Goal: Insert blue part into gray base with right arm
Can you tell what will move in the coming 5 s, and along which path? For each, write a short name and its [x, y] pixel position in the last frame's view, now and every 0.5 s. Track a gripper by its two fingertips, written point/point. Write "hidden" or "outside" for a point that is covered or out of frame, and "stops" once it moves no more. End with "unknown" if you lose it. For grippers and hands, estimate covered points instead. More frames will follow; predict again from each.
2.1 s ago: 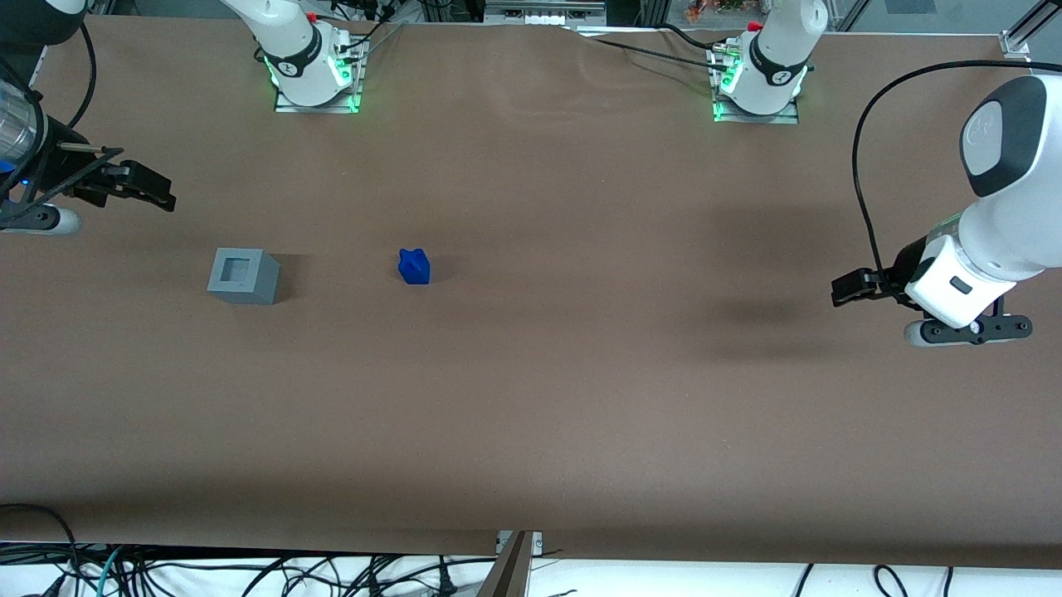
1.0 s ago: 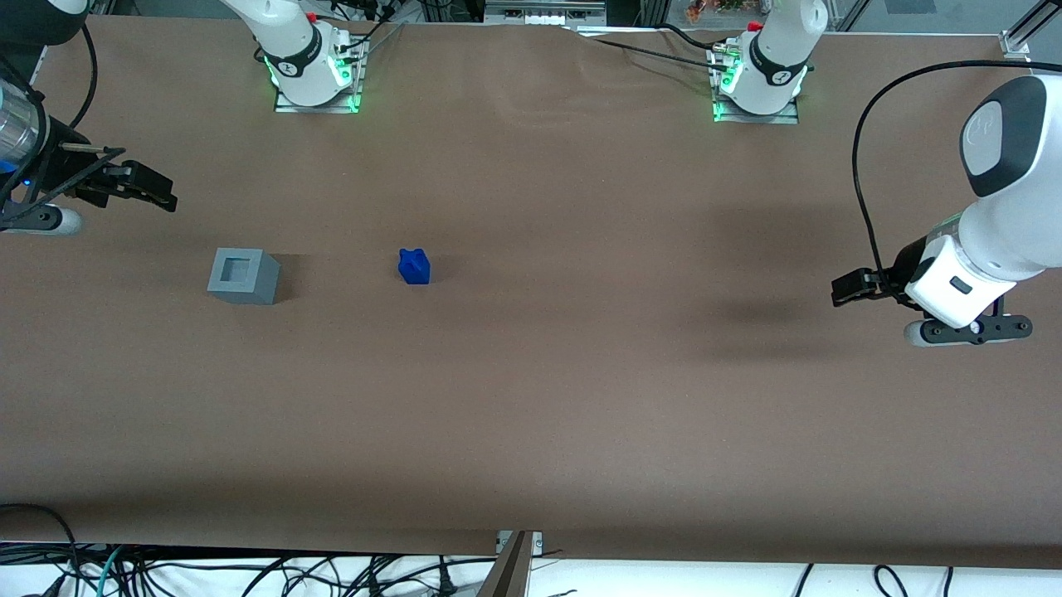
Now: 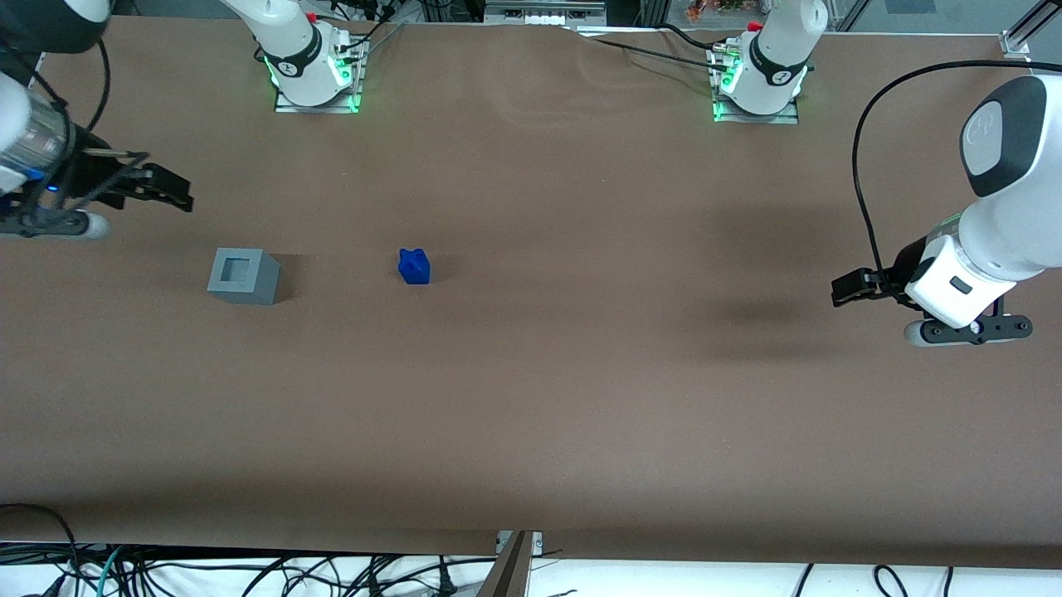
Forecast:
blue part: [415, 265] [415, 265] [415, 265] [415, 265] [415, 265] [415, 265] [415, 265] [414, 266] [404, 266] [346, 265] [259, 265]
gripper: [127, 204]/[189, 206] [233, 223]/[291, 224] [329, 240]/[379, 242] [365, 252]/[409, 253] [383, 259]/[426, 261] [393, 261]/[436, 261] [393, 263]/[435, 262] [403, 265]/[426, 265] [397, 268]/[421, 268] [343, 260]/[370, 262] [221, 257]/[249, 258]

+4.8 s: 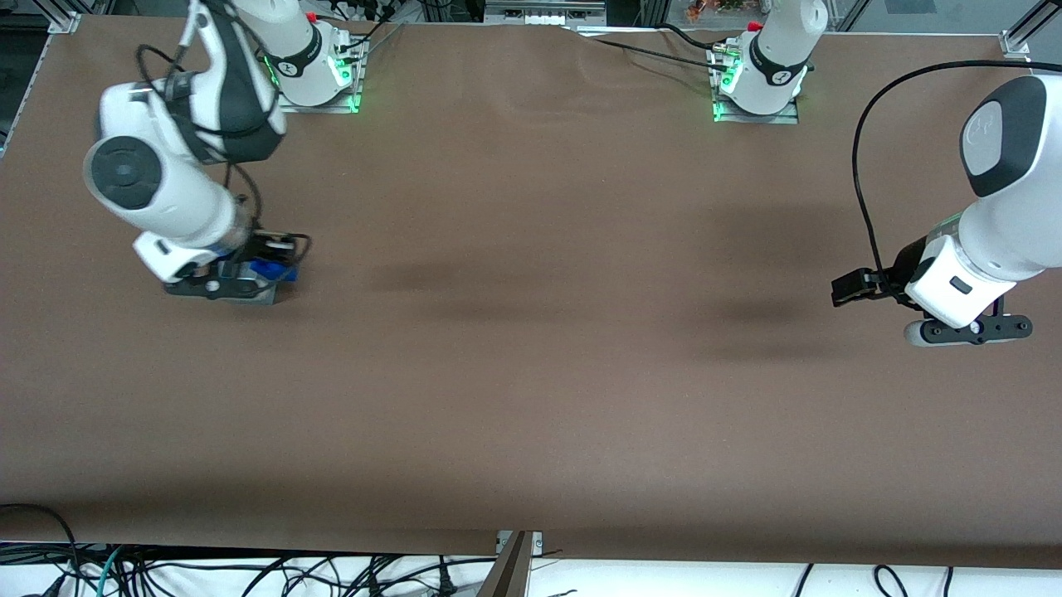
blue part: [269, 267] [239, 261] [221, 257] stops
gripper: [258, 259]/[286, 261] [198, 255]/[225, 255] [206, 256]/[231, 255] [207, 258]/[233, 257] stops

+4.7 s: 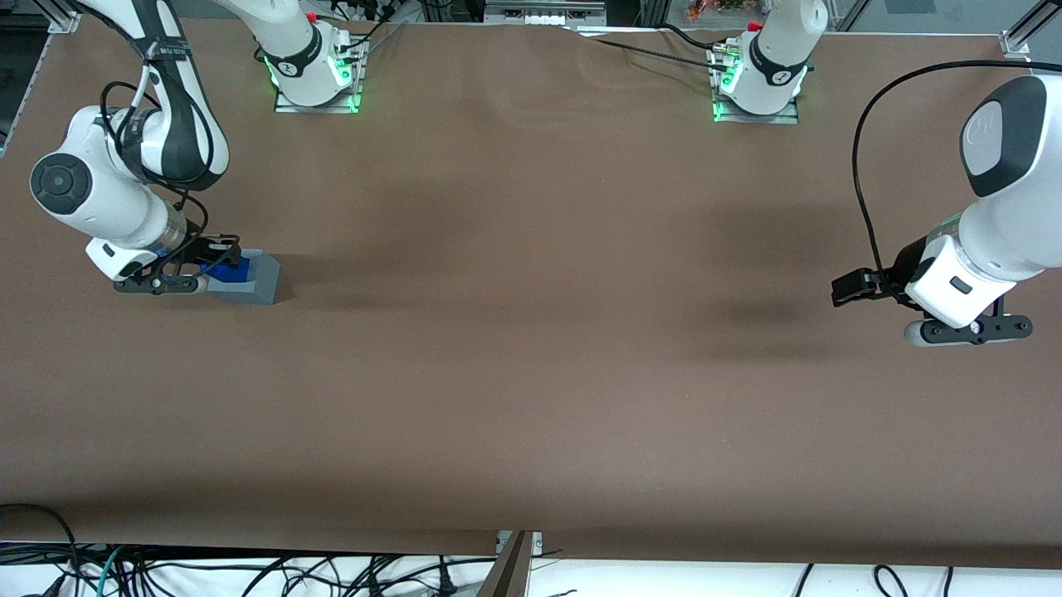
gripper: [210, 264]/[235, 264] [210, 264]/[235, 264] [210, 264]/[235, 264] [207, 263]/[232, 263] [207, 263]/[232, 264] [212, 263]/[237, 264] [211, 263]/[237, 264] [195, 256]/[242, 257] [143, 222]/[198, 221] [120, 223]/[183, 220] [100, 223]/[166, 219]

